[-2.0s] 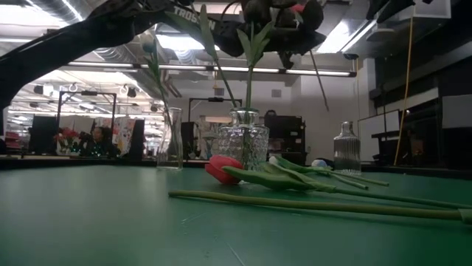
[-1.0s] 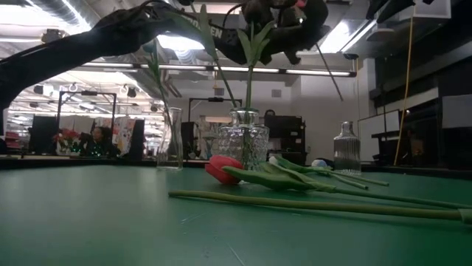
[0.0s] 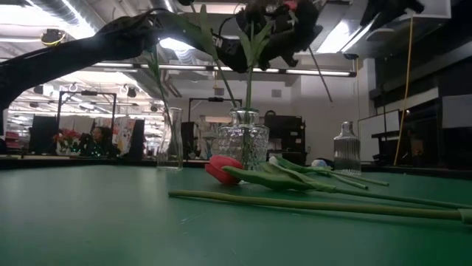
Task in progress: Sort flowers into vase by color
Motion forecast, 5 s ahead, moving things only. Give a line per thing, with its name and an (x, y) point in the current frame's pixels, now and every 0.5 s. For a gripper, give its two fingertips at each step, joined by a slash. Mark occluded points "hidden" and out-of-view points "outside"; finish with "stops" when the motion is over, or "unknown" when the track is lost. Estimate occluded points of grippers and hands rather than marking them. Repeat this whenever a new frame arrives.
red tulip: (308, 45) (306, 27) (309, 26) (310, 25) (311, 31) (312, 30) (307, 21) (313, 6) (320, 4) (332, 15) (334, 36)
robot's left gripper: (320, 22)/(320, 22) (319, 0)/(319, 0) outside outside outside outside (324, 5)/outside (321, 27)/(321, 10) (308, 13)/outside (243, 7)/(250, 2) (211, 4)/outside
robot's right gripper: (360, 24)/(369, 28) (328, 9)/(332, 19) (309, 19)/(315, 32) (307, 20)/(311, 29) (306, 29)/(307, 32) (309, 29)/(309, 29) (310, 24)/(310, 24) (321, 9)/(321, 9) outside (335, 21)/(335, 21) (331, 42)/(331, 42)

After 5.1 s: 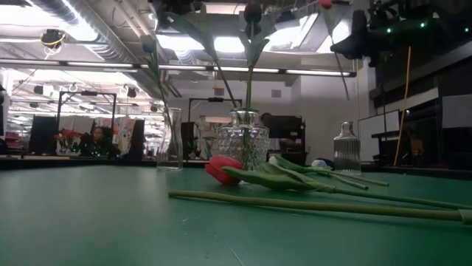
red tulip: (334, 41) (332, 53) (332, 59) (342, 57) (340, 64) (345, 73) (350, 84) (355, 94) (358, 98) stops
robot's left gripper: (206, 6)/(209, 0) outside outside outside outside outside outside (184, 1)/(185, 0) stops
robot's right gripper: (331, 45)/(331, 45) (331, 56)/(331, 56) (327, 64)/(327, 64) (340, 56)/(340, 56) (337, 67)/(337, 67) (343, 75)/(343, 75) (342, 87)/(343, 87) (339, 81)/(345, 88) (340, 89)/(347, 98) (355, 93)/(363, 103) (365, 78)/(368, 94)

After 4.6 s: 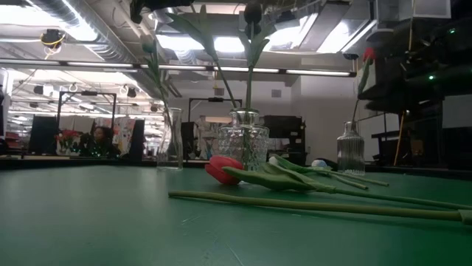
red tulip: (310, 185) (310, 185) (310, 185) (310, 185) (310, 185) (310, 185) (309, 184) (305, 171) (287, 116) (310, 55) (363, 10)
robot's left gripper: (184, 3)/(185, 3) (184, 3)/(185, 3) (185, 10)/(185, 10) (185, 11)/(185, 11) (177, 2)/(178, 1) (171, 8)/(171, 7) (166, 16)/(166, 15) (161, 18)/(161, 17) (160, 19)/(161, 18) (158, 17)/(158, 16) (158, 16)/(158, 16)
robot's right gripper: (359, 94)/(366, 103) (367, 64)/(368, 81) (393, 30)/(385, 57) (382, 34)/(373, 65) (334, 53)/(335, 82) (299, 113)/(308, 128) (296, 177)/(312, 182) (317, 194)/(321, 193) (314, 163)/(314, 164) (265, 17)/(265, 17) outside

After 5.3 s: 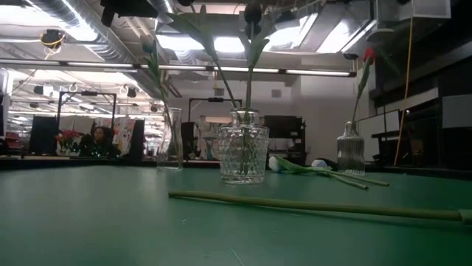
red tulip: (366, 6) (342, 37) (339, 42) (343, 46) (355, 49) (354, 50) (354, 51) (349, 55) (343, 70) (345, 82) (346, 93)
robot's left gripper: (158, 16)/(158, 16) (157, 17)/(158, 16) (155, 20)/(155, 20) (155, 22)/(156, 21) (158, 25)/(158, 25) stops
robot's right gripper: outside (337, 11)/(337, 11) (333, 28)/(333, 28) (345, 31)/(345, 32) (354, 28)/(354, 28) (352, 32)/(352, 32) (355, 30)/(355, 30) (346, 42)/(346, 42) (339, 58)/(339, 58) (342, 72)/(343, 73) (339, 88)/(344, 91)

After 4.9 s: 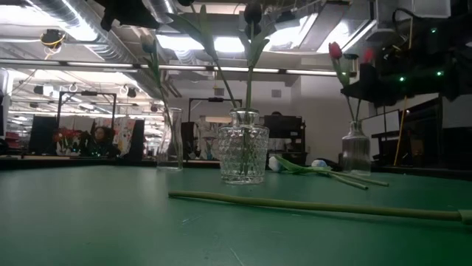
robot's left gripper: (159, 28)/(159, 27) (158, 30)/(158, 30) (158, 31)/(158, 31) outside outside outside outside outside (428, 80)/(458, 39) (427, 155)/(462, 144) (402, 195)/(425, 204)
robot's right gripper: (340, 88)/(343, 90) (336, 61)/(344, 69) (343, 11)/(347, 23) outside outside outside outside outside outside outside outside

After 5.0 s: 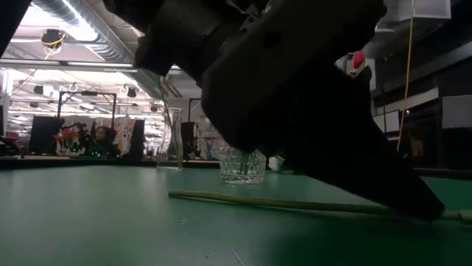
robot's left gripper: (402, 195)/(425, 204) (420, 227)/(422, 229) outside outside outside outside outside outside outside outside outside

